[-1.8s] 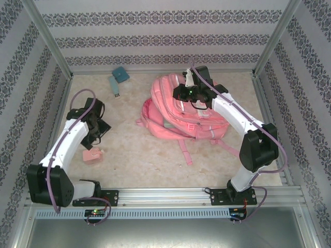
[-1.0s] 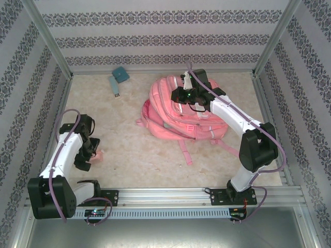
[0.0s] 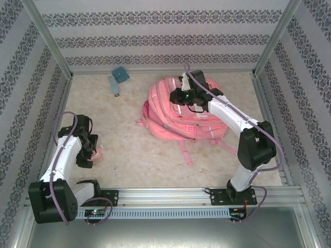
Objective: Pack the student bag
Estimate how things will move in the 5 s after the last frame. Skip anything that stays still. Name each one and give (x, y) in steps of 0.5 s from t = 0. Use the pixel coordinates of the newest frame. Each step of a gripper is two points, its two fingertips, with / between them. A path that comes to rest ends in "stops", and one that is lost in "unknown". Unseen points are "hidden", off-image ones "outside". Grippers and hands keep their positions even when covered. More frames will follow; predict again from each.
small pink box: (95, 156) (95, 155) (94, 156) (96, 153) (111, 134) (141, 111) (154, 111) (161, 116) (163, 118) (162, 119) (161, 121)
robot's left gripper: (90, 163)/(94, 145) (91, 164)/(93, 146) (91, 161)/(92, 150) (92, 155)/(94, 146) (106, 139)/(109, 132) (139, 113)/(144, 108) (155, 112)/(161, 109) (158, 120)/(165, 118) (152, 118)/(168, 114) (119, 100)/(134, 95) (107, 89)/(119, 84)
robot's right gripper: (170, 99)/(170, 99) (170, 99)/(170, 99) (170, 99)/(170, 99) (170, 98)/(170, 98) (174, 94)/(174, 94) (182, 87)/(183, 87) (184, 87)/(185, 87) (184, 88)/(185, 88) (184, 88)/(184, 89) (179, 93)/(179, 93) (177, 95)/(177, 95)

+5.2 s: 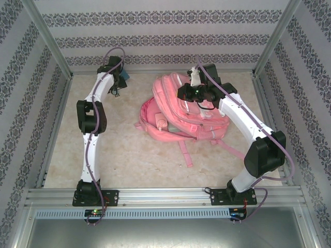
small pink box: (161, 121) (161, 121) (161, 121) (161, 121) (161, 120) (159, 120) (158, 121) (158, 121) (158, 120) (156, 119) (161, 128)
slim light blue case: (114, 87) (116, 87) (118, 84) (148, 98) (155, 99) (157, 101) (158, 104) (158, 106) (157, 107) (156, 107) (159, 115)
robot's left gripper: (109, 91)/(120, 87) (113, 91)/(118, 90) (115, 88)/(120, 87) (142, 103)/(147, 103) (153, 104)/(158, 105) (149, 104)/(154, 106) (154, 107)/(158, 110) (151, 104)/(161, 108) (136, 110)/(145, 112) (138, 113)/(138, 113) (141, 121)/(141, 121)
robot's right gripper: (177, 95)/(177, 95) (177, 95)/(177, 95) (179, 92)/(179, 92) (183, 88)/(183, 89) (183, 89)/(183, 89) (183, 89)/(183, 89) (182, 89)/(183, 89) (182, 89)/(183, 89) (180, 91)/(180, 91) (179, 93)/(179, 93) (176, 94)/(177, 94)

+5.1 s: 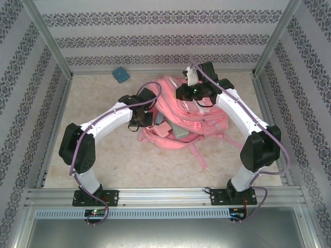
dark teal wallet: (121, 74) (121, 74) (121, 74) (121, 75) (122, 77) (120, 98) (116, 127) (114, 131) (115, 130) (124, 123) (148, 106)
robot's left gripper: (144, 124)/(144, 124) (136, 112)/(145, 111) (122, 89)/(128, 85) (122, 78)/(126, 72) (123, 79)/(127, 73) (122, 99)/(125, 93) (115, 131)/(122, 125) (118, 126)/(127, 125) (117, 132)/(120, 132) (126, 123)/(127, 123) (148, 110)/(148, 110)

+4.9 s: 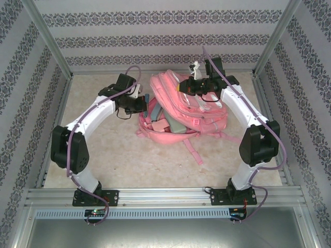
pink backpack: (183, 109) (183, 108) (183, 108) (183, 108) (182, 109) (169, 109) (174, 109) (179, 108) (178, 108) stops
small pink box: (161, 126) (161, 126) (161, 127) (161, 127) (160, 126) (152, 128) (176, 128) hidden hidden hidden hidden
slim light blue case: (156, 112) (158, 112) (161, 111) (161, 111) (160, 110) (150, 113) (167, 119) hidden hidden hidden hidden
dark teal wallet: (146, 105) (151, 110) (151, 113) (151, 112) (150, 112) (140, 113) (160, 125) hidden hidden hidden hidden
robot's left gripper: (146, 109)/(146, 109) (149, 114)/(149, 114) (148, 117)/(157, 117) (137, 106)/(145, 105) (140, 117)/(140, 117) (129, 118)/(130, 118) (151, 132)/(155, 131) (139, 127)/(155, 126) (133, 103)/(148, 100) (145, 98)/(150, 97) (140, 111)/(140, 111)
robot's right gripper: (178, 89)/(178, 89) (178, 90)/(178, 90) (178, 90)/(178, 90) (178, 90)/(178, 90) (176, 92)/(176, 92) (163, 90)/(163, 90) (164, 93)/(170, 93) (184, 113)/(192, 114) (181, 129)/(189, 131) (179, 129)/(188, 132) (191, 114)/(199, 118)

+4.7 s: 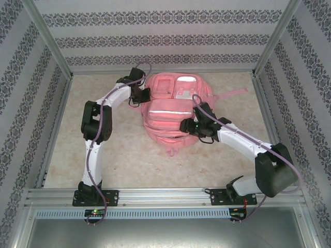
pink backpack: (177, 109) (175, 108) (172, 107) (172, 106) (172, 106) (172, 106) (170, 102) (170, 101) (172, 101) stops
robot's left gripper: (148, 101)/(148, 101) (143, 118)/(143, 118) (151, 126)/(159, 123) (134, 134)/(143, 130) (134, 133)/(143, 127) (144, 125)/(144, 125) (145, 118)/(145, 117) (147, 119)/(147, 119) (149, 123)/(149, 122) stops
robot's right gripper: (183, 127)/(191, 130) (197, 104)/(205, 108) (199, 100)/(208, 104) (179, 122)/(188, 122) (169, 138)/(178, 136) (169, 140)/(178, 138) (171, 129)/(183, 125) (175, 120)/(187, 117) (164, 134)/(171, 131) (160, 135)/(165, 133) (160, 132)/(163, 130)

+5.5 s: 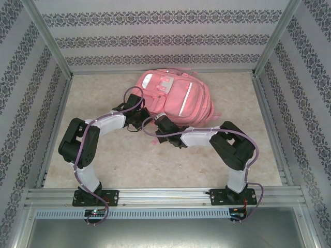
pink backpack: (173, 100) (170, 100) (164, 100) (160, 100) (160, 100) (154, 103) (143, 108) (139, 110) stops
robot's left gripper: (150, 121)/(150, 121) (145, 120)/(146, 119) (128, 113)/(133, 109) (156, 129)/(164, 121) (169, 132)/(173, 124) (155, 127)/(156, 127) (117, 130)/(117, 130) (111, 134)/(117, 125) (140, 140)/(146, 129) (147, 134)/(148, 132) (134, 135)/(134, 135)
robot's right gripper: (162, 130)/(163, 130) (178, 132)/(178, 131) (188, 129)/(188, 129) (182, 131)/(183, 131) (181, 131)/(181, 131) (183, 129)/(183, 129) (175, 129)/(175, 129) (163, 134)/(163, 134) (162, 134)/(163, 134) (162, 134)/(162, 134) (166, 127)/(167, 127)

